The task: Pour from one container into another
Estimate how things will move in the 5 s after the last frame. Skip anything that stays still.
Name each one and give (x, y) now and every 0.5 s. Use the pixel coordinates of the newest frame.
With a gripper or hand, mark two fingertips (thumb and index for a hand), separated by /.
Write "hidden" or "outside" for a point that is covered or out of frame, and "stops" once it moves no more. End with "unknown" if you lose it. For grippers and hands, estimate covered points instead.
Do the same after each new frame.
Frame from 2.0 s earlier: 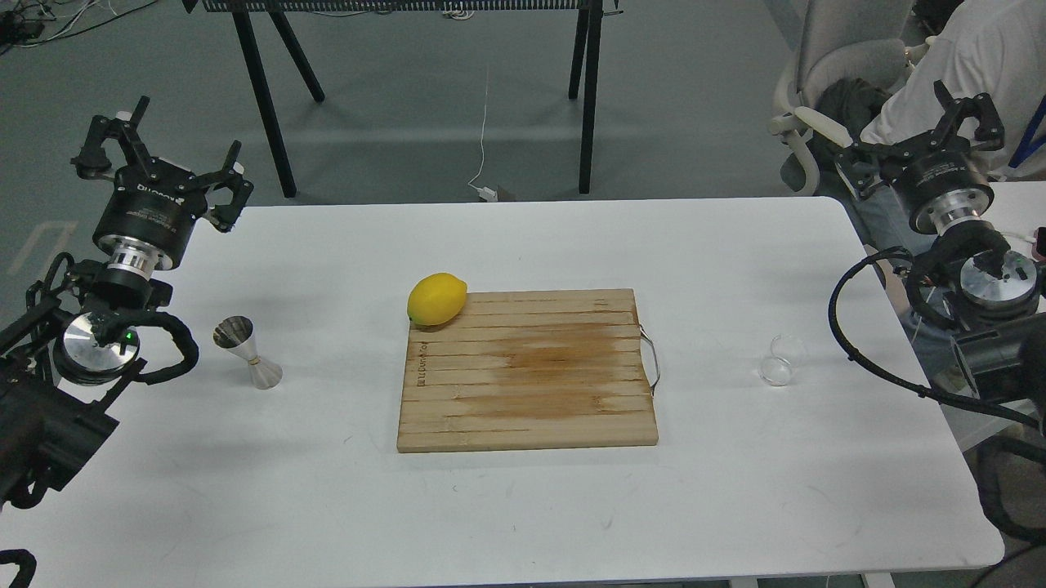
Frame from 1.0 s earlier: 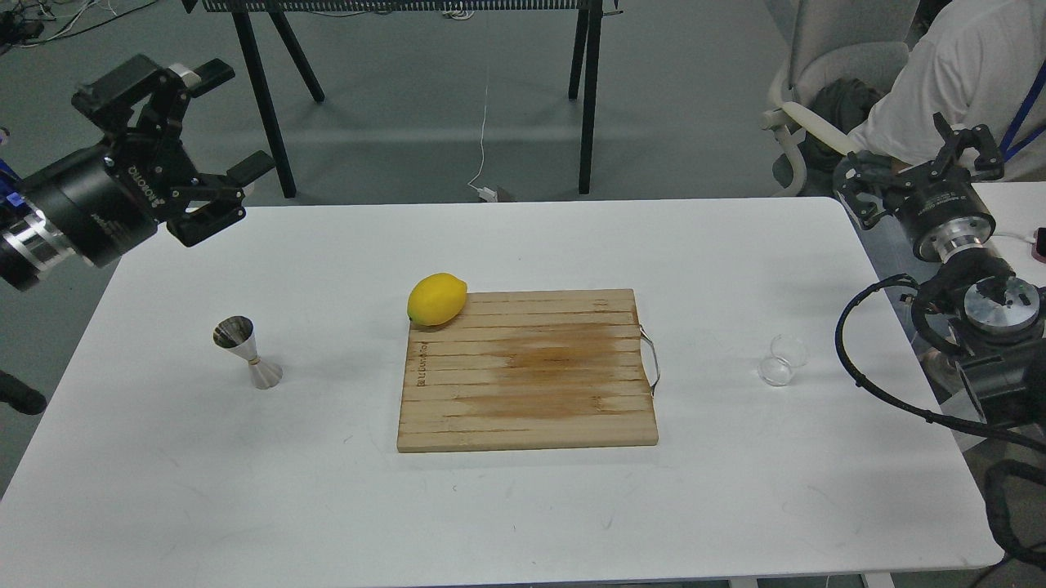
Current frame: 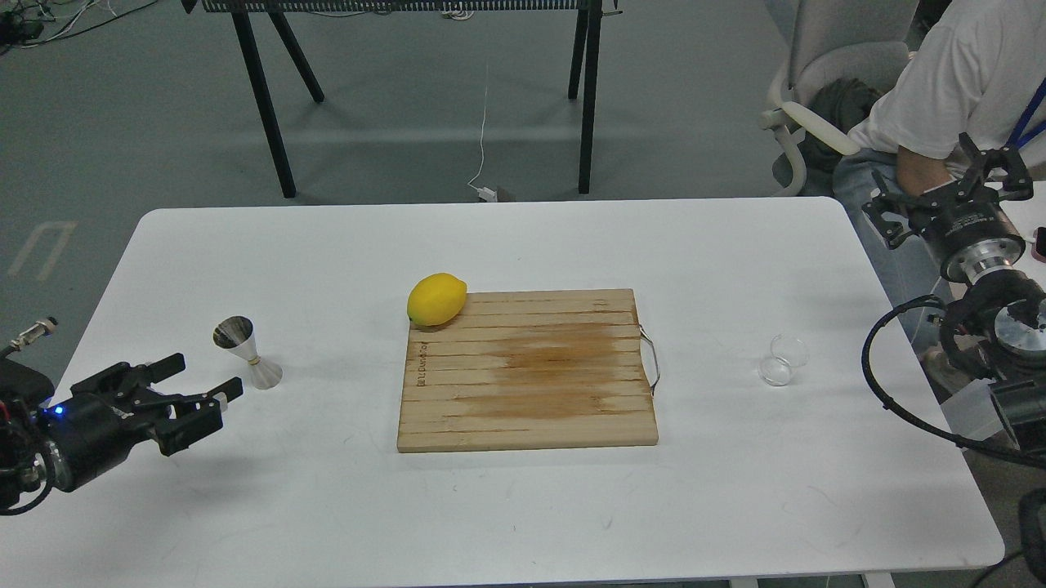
steel jigger: (247, 353) (247, 353) (247, 353) (247, 353) (249, 351) (279, 298) (316, 230) (505, 232) (576, 309) (565, 325) (551, 331)
human hand: outside outside outside outside outside outside (1010, 199)/(1004, 232) (1015, 194)/(1004, 227) (1028, 190)/(1010, 228) stops
robot's left gripper: (243, 392)/(189, 368) (270, 390)/(218, 374) (270, 359)/(226, 349) (275, 356)/(244, 348) (273, 349)/(254, 344) (269, 349)/(265, 348) (313, 257)/(308, 255) (518, 222)/(516, 219) (593, 328)/(591, 325) (574, 335)/(572, 330) (566, 348)/(560, 338)
robot's right gripper: (966, 135)/(884, 168) (964, 130)/(882, 165) (951, 108)/(869, 147) (949, 108)/(868, 147) (946, 113)/(866, 151) (950, 115)/(869, 153) (1008, 94)/(918, 133) outside/(996, 141) outside/(1038, 145) outside/(1040, 150) outside/(1033, 148)

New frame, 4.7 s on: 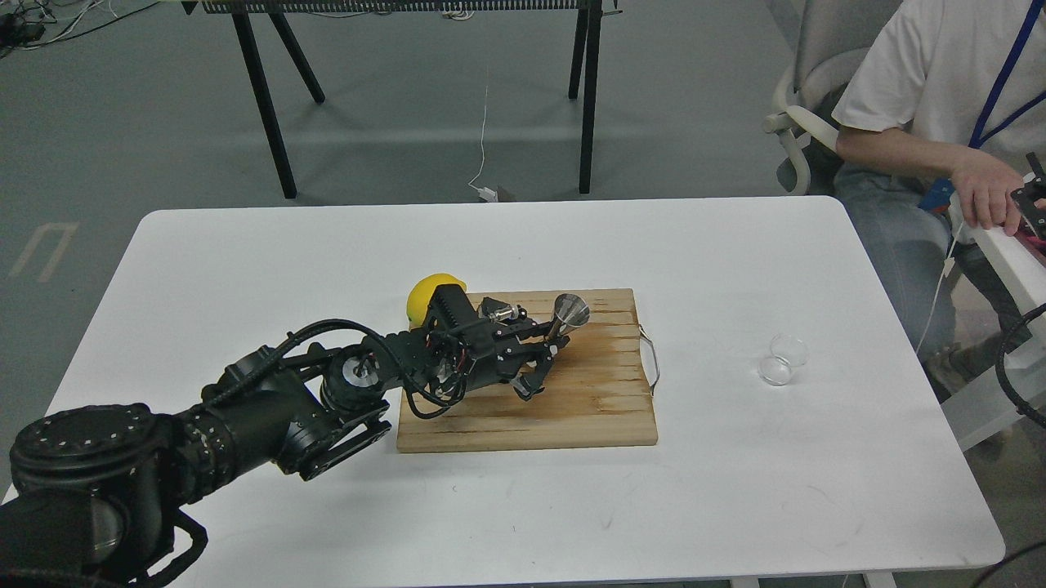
steel jigger: (556, 330) (548, 332) (539, 336) (531, 340) stops
robot's left gripper: (563, 343)/(560, 338) (564, 353)/(555, 339) (565, 356)/(543, 323) (581, 359)/(554, 313) (573, 328)/(543, 281) (439, 74)/(394, 72) outside/(312, 42) (199, 27)/(282, 78) (173, 54)/(258, 100) (142, 58)/(230, 105) (137, 57)/(224, 105)
robot's right gripper: outside/(1039, 150) outside/(1030, 146) outside/(1036, 145) outside/(1033, 147) outside/(1029, 153) outside outside/(1014, 242) (977, 330)/(898, 355) (895, 388)/(822, 406) (894, 337)/(819, 351) (831, 361)/(765, 383)

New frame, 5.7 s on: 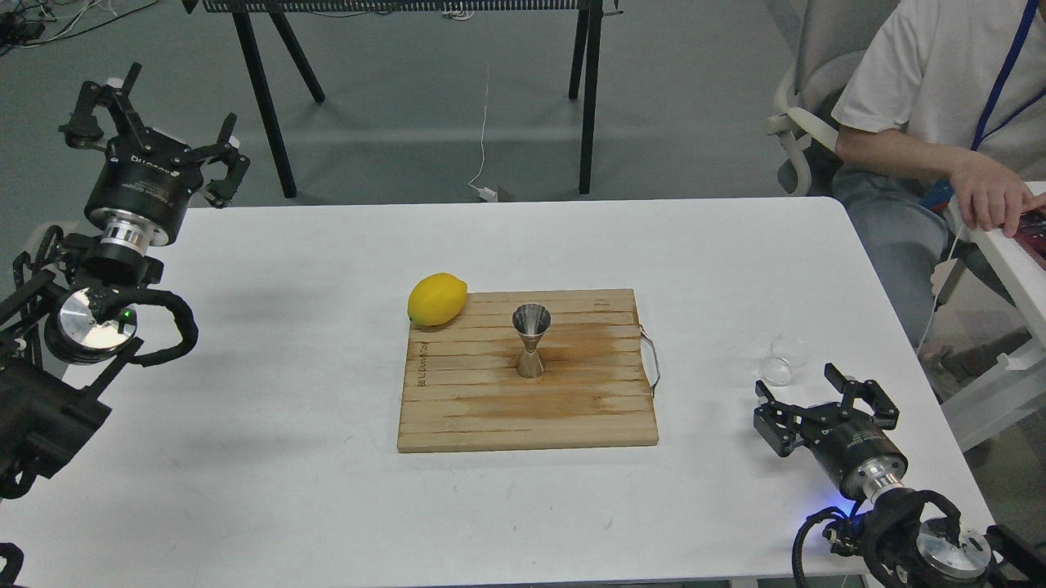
small clear glass cup: (783, 361) (783, 361) (783, 361) (783, 361) (783, 360) (789, 355) (782, 299) (727, 249) (606, 248) (574, 259) (558, 265)
human hand: (1041, 203)/(1013, 234) (1042, 208)/(1013, 235) (1039, 224)/(1034, 251) (1020, 207)/(1028, 235) (1044, 41)/(1044, 52) outside outside outside (1040, 3)/(1044, 0) (1008, 3)/(1042, 0) (983, 18)/(1020, 11)
robot's left gripper: (139, 71)/(226, 117) (138, 80)/(224, 126) (137, 76)/(224, 121) (130, 72)/(218, 118) (127, 71)/(216, 116) (126, 69)/(214, 114) (125, 67)/(214, 113) (126, 65)/(215, 110) (124, 64)/(214, 110) (125, 66)/(214, 112) (110, 58)/(202, 103)
robot's right gripper: (828, 366)/(765, 380) (835, 354)/(771, 367) (827, 352)/(767, 362) (810, 353)/(758, 361) (799, 341)/(761, 347) (795, 339)/(775, 342) (784, 286)/(766, 291) (705, 226)/(691, 238) (590, 225)/(580, 240) (562, 239)/(554, 256) (544, 245)/(539, 262)

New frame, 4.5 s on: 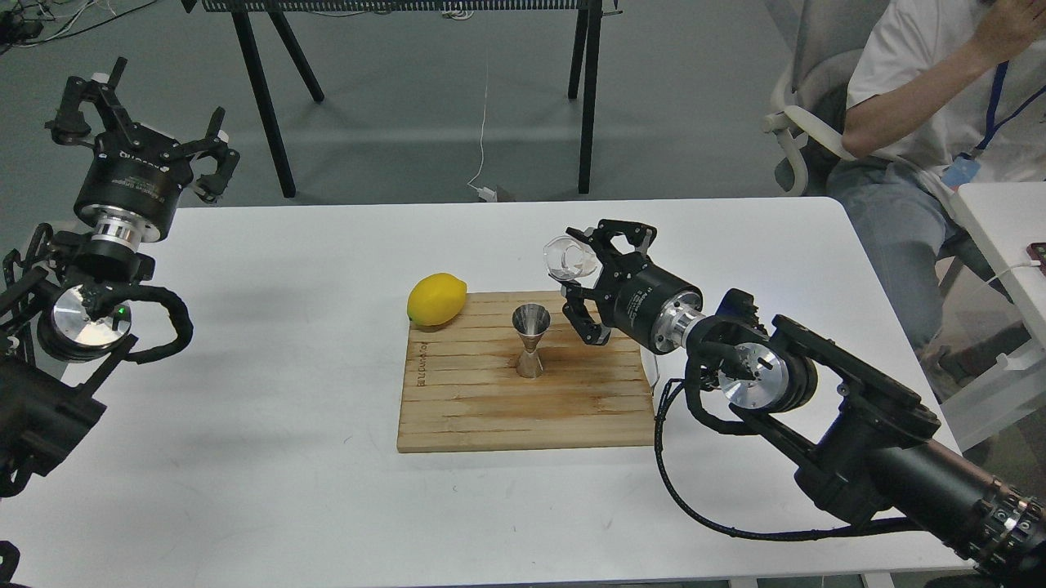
small clear glass cup: (572, 260) (557, 265) (548, 271) (545, 269) (543, 271) (547, 266) (549, 258) (547, 246) (534, 240) (551, 223) (595, 216)
human hand: (1005, 3)/(1041, 0) (981, 20)/(1018, 12) (1026, 119)/(1039, 129) (996, 177)/(1002, 201) (971, 206)/(971, 236) (968, 212)/(966, 243) (966, 220)/(964, 250) stops
robot's left gripper: (125, 66)/(214, 112) (109, 57)/(201, 102) (107, 56)/(200, 101) (104, 55)/(197, 100) (106, 56)/(200, 100) (107, 56)/(200, 100) (109, 56)/(202, 101) (108, 56)/(201, 100) (104, 52)/(198, 96) (105, 53)/(199, 96) (112, 51)/(206, 95)
robot's right gripper: (557, 240)/(550, 257) (545, 245)/(540, 262) (539, 251)/(538, 266) (537, 241)/(537, 257) (533, 247)/(536, 261) (539, 244)/(543, 257) (537, 238)/(542, 250) (538, 226)/(544, 237) (506, 243)/(515, 252) (513, 234)/(523, 240) (607, 180)/(604, 197)

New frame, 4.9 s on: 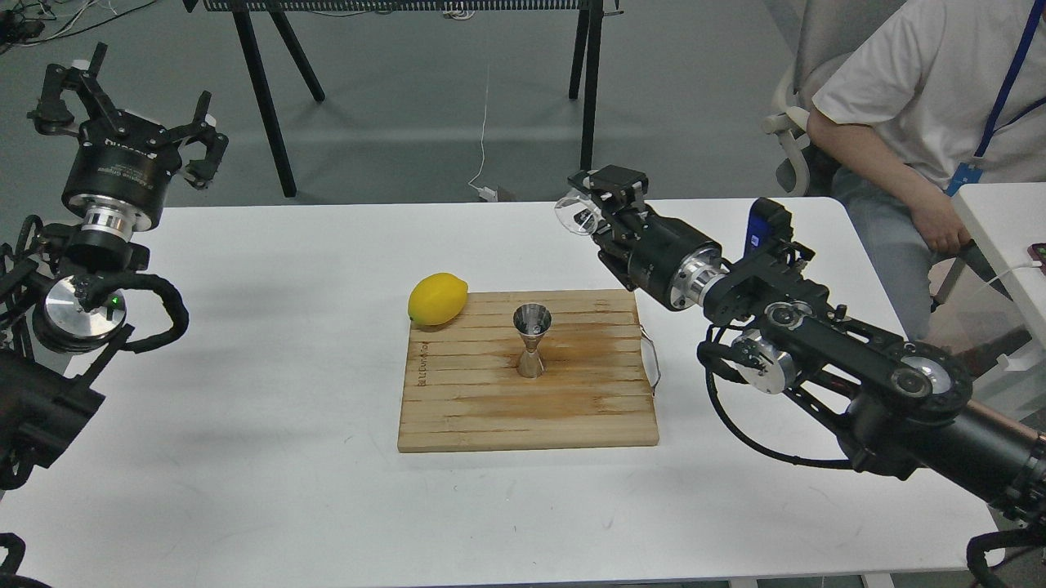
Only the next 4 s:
small clear glass cup: (582, 209) (659, 248) (736, 288) (772, 317) (778, 326) (783, 335) stops
robot's left gripper: (106, 52)/(200, 96) (127, 43)/(220, 87) stops
robot's right gripper: (586, 181)/(586, 197) (708, 217)/(694, 228) (776, 274)/(761, 278) (772, 319)/(758, 321) (784, 332)/(770, 332) (794, 326)/(765, 327) (810, 329)/(752, 333) (827, 334)/(765, 342) (940, 179)/(859, 196)

